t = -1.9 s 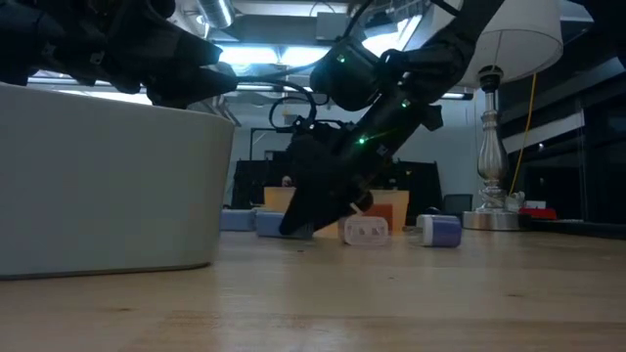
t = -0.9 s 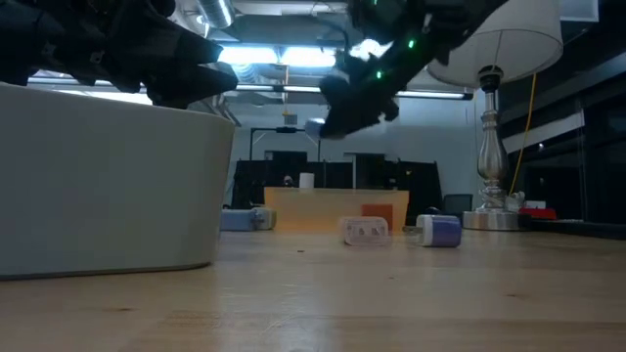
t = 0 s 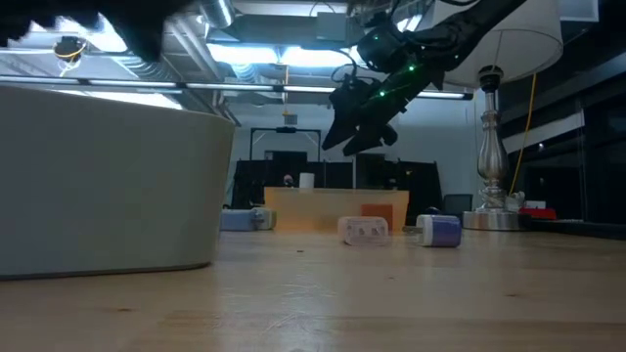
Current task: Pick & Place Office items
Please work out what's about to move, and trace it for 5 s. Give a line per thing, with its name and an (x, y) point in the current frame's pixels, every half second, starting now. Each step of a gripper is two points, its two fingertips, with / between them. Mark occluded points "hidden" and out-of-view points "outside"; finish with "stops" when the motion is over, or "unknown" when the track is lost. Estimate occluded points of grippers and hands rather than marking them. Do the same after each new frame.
right gripper: (324, 149)/(344, 154) (313, 137)/(333, 147) (307, 130)/(328, 141) (305, 127)/(324, 139) (302, 124)/(320, 137) (295, 118)/(312, 131) (310, 132)/(322, 142) (390, 198)/(402, 205) (414, 211)/(431, 216) (425, 219)/(445, 224) (432, 233)/(446, 240)

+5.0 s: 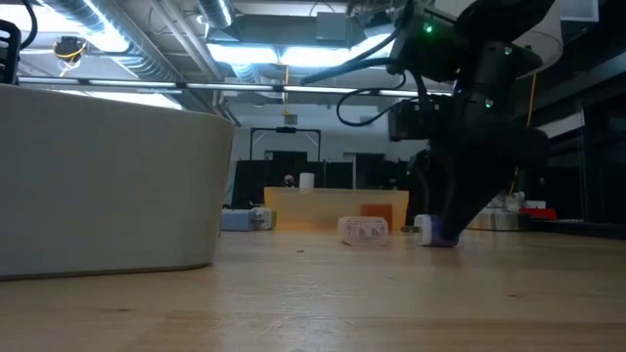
purple and white charger: (435, 231) (413, 201) (342, 89) (305, 80) (312, 135) (316, 142) (301, 169) (302, 175) (304, 180) (305, 185) hidden
right gripper: (432, 233)/(446, 240) (413, 206)/(424, 213) (338, 90)/(345, 98) (292, 74)/(302, 85) (301, 137)/(308, 144) (309, 144)/(319, 149) (297, 172)/(308, 175) (298, 177)/(309, 180) (299, 182)/(311, 184) (295, 180)/(309, 181) (276, 149)/(290, 145)

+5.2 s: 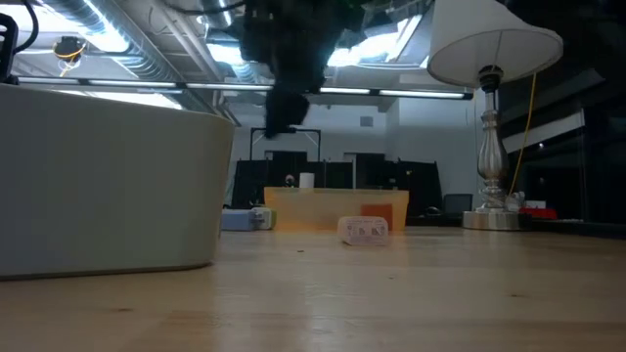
small pink plastic case: (364, 231) (364, 231) (364, 231) (364, 231) (364, 231) (363, 227) (363, 223) (361, 223) (360, 221) (348, 208) (334, 189)
right gripper: (268, 137)/(282, 131) (324, 143)/(346, 145) (379, 149)/(410, 158) (339, 163)/(377, 168) (343, 191)/(385, 192) (343, 209)/(386, 208) (342, 227)/(387, 225) (339, 225)/(382, 222) (342, 222)/(376, 218) (332, 212)/(364, 205) (321, 190)/(346, 185)

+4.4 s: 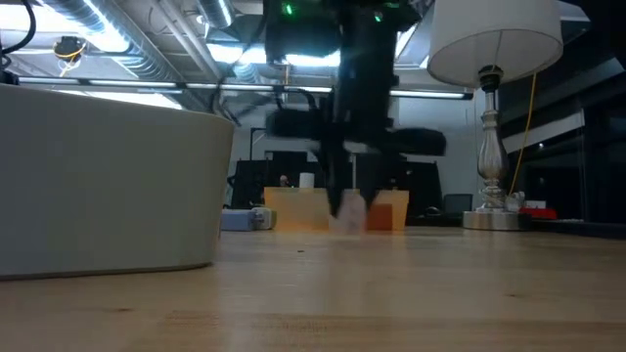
small pink plastic case: (351, 212) (336, 193) (322, 173) hidden hidden hidden hidden hidden hidden hidden hidden
right gripper: (335, 216)/(368, 209) (323, 194)/(350, 189) (312, 173)/(331, 168) (300, 170)/(324, 169) (254, 144)/(279, 156) (230, 143)/(259, 163) (209, 152)/(245, 170) (192, 124)/(228, 148) (219, 144)/(249, 162) (247, 164)/(269, 176) (228, 144)/(247, 154)

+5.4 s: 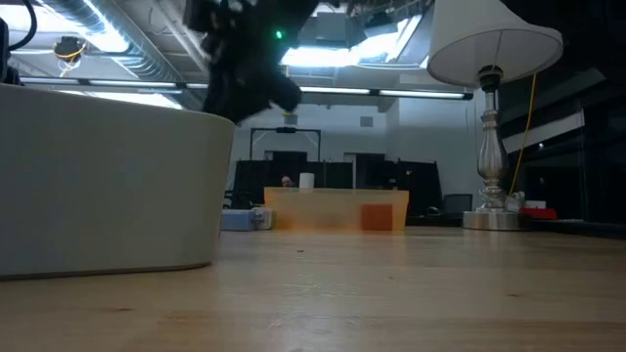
left gripper: outside outside outside outside outside outside (127, 94)/(103, 122) (147, 144)/(122, 165) (183, 172)/(160, 188) (189, 177)/(169, 191) (189, 173)/(176, 185)
right gripper: (203, 119)/(221, 129) (189, 105)/(210, 114) (182, 97)/(204, 106) (180, 95)/(203, 105) (179, 94)/(202, 104) (178, 93)/(201, 101) outside outside outside outside outside

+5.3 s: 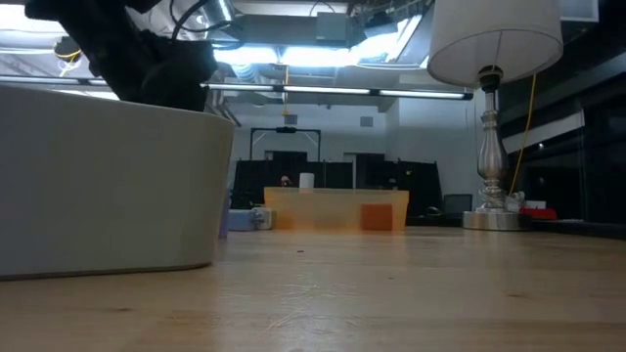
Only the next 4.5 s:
large white bin: (110, 183) (122, 167) (151, 146) (159, 178) stops
left gripper: (192, 166)/(184, 174) (184, 158)/(178, 164) (186, 135)/(178, 141) (194, 141)/(172, 145) outside outside outside outside outside outside

